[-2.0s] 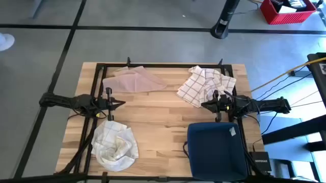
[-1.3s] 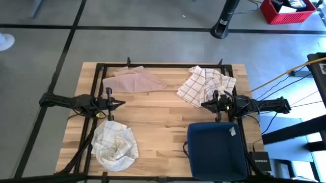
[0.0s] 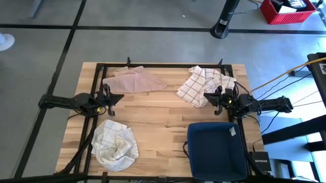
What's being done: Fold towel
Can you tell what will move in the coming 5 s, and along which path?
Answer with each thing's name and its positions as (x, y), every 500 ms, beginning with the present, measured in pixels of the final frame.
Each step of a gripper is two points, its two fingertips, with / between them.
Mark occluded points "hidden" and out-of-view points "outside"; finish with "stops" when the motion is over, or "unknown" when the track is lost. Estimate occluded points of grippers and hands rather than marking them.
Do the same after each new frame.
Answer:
white towel with red checks: (206, 86) (206, 86) (207, 86) (203, 88) (199, 89) (174, 101) (162, 110) stops
dark blue fabric basket: (216, 151) (216, 151) (216, 151) (216, 151) (216, 151) (216, 151) (216, 151) (216, 151) (216, 151) (215, 152) (210, 145)
pink cloth: (134, 81) (134, 81) (134, 81) (134, 81) (134, 81) (128, 81) stops
robot's left gripper: (124, 95)/(124, 95) (123, 90)/(123, 90) (124, 91)/(124, 91) (125, 93)/(125, 93) (124, 91)/(124, 91) (116, 83)/(116, 83) (122, 86)/(122, 86) (124, 87)/(124, 87) stops
robot's right gripper: (203, 95)/(203, 94) (188, 90)/(189, 89) (181, 97)/(182, 93) (182, 99)/(184, 95) (173, 93)/(173, 92) (143, 107)/(143, 107) (141, 126)/(141, 125) (172, 129)/(173, 120) (194, 130)/(195, 123) (204, 126)/(205, 120) (203, 125)/(203, 125)

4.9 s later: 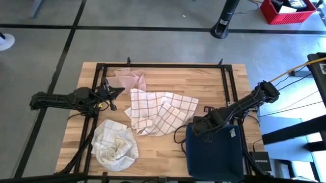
white towel with red checks: (161, 111) (160, 110) (160, 108) (160, 105) stops
dark blue fabric basket: (214, 152) (194, 116) (192, 95) (203, 83) (207, 78) (207, 75) stops
robot's left gripper: (125, 89)/(125, 89) (125, 89)/(125, 89) (125, 89)/(125, 89) (125, 89)/(125, 89) (125, 89)/(125, 89) (125, 90)/(125, 90) (128, 95)/(128, 95) (139, 104)/(139, 108) (144, 116)/(143, 121) (145, 108)/(145, 113) (145, 98)/(146, 103)
robot's right gripper: (204, 125)/(204, 125) (197, 100)/(198, 100) (212, 67)/(212, 67) (216, 60)/(216, 60) (214, 56)/(217, 54) (210, 61)/(216, 55) (170, 109)/(170, 100) (165, 118)/(163, 111) (161, 112)/(161, 111) (168, 99)/(168, 99) (174, 95)/(174, 95)

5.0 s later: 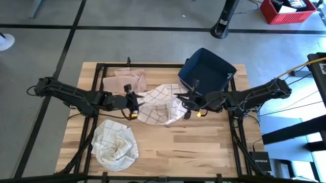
white towel with red checks: (162, 104) (163, 104) (163, 105) (163, 105) (163, 104) (163, 103) (163, 107) (164, 114) (170, 122) (169, 121) (168, 121)
robot's left gripper: (145, 98)/(146, 103) (161, 109)/(161, 115) (163, 105)/(163, 110) (163, 107)/(164, 108) (149, 104)/(149, 104) (144, 98)/(145, 99) (144, 98)/(145, 99) (135, 94)/(135, 94) (136, 100)/(136, 100) (149, 111)/(150, 116) (149, 118)/(149, 124)
robot's right gripper: (174, 95)/(174, 95) (165, 104)/(165, 104) (164, 103)/(164, 103) (163, 105)/(163, 105) (176, 115)/(177, 108) (170, 116)/(169, 109) (171, 118)/(170, 116) (185, 130)/(185, 129) (184, 131)/(184, 130) (175, 127)/(175, 126) (172, 126)/(172, 125)

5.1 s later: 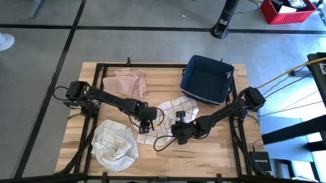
white towel with red checks: (168, 120) (167, 120) (166, 119) (163, 115) stops
robot's left gripper: (149, 119)/(149, 124) (151, 121)/(151, 126) (152, 114)/(152, 114) (137, 94)/(137, 94) (131, 89)/(131, 89) (132, 91)/(133, 91) stops
robot's right gripper: (172, 126)/(172, 125) (171, 126)/(171, 125) (171, 126)/(171, 126) (171, 128)/(171, 125) (183, 135)/(182, 130) (171, 115)/(171, 110) (170, 111)/(171, 105) (172, 114)/(172, 112) (178, 121)/(178, 121) (172, 115)/(172, 111) (173, 116)/(173, 110)

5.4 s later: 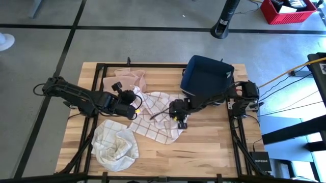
white towel with red checks: (160, 115) (162, 118) (164, 120) (165, 121) (166, 121) (166, 121) (165, 121) (164, 121) (164, 121) (164, 121) (161, 121)
robot's left gripper: (133, 93)/(133, 93) (133, 94)/(133, 94) (134, 99)/(135, 102) (140, 106)/(142, 112) (140, 104)/(142, 109) (144, 104)/(145, 109) (156, 108)/(156, 114) (158, 115)/(157, 121) (159, 114)/(157, 119) (157, 113)/(157, 113) (142, 86)/(143, 86)
robot's right gripper: (175, 119)/(175, 119) (195, 138)/(195, 138) (190, 133)/(190, 127) (172, 110)/(174, 104) (173, 111)/(175, 107) (169, 114)/(169, 113) (165, 120)/(165, 120) (165, 120)/(165, 120) (164, 120)/(164, 120) (164, 121)/(164, 118) (184, 113)/(184, 107)

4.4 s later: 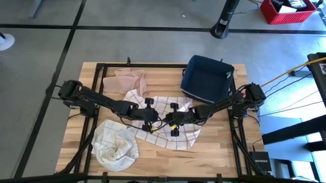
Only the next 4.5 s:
robot's left gripper: (158, 113)/(158, 114) (146, 94)/(146, 94) (136, 75)/(136, 75) (144, 77)/(144, 77) (153, 91)/(153, 91) (158, 99)/(158, 99) (156, 99)/(156, 100) (137, 99)/(139, 105) (130, 97)/(133, 101) (129, 101)/(132, 104)
robot's right gripper: (163, 121)/(163, 120) (181, 115)/(181, 109) (180, 111)/(181, 106) (179, 111)/(180, 105) (161, 107)/(163, 100) (158, 99)/(161, 93) (164, 106)/(164, 105) (183, 129)/(183, 129) (180, 123)/(180, 123) (180, 123)/(180, 123)

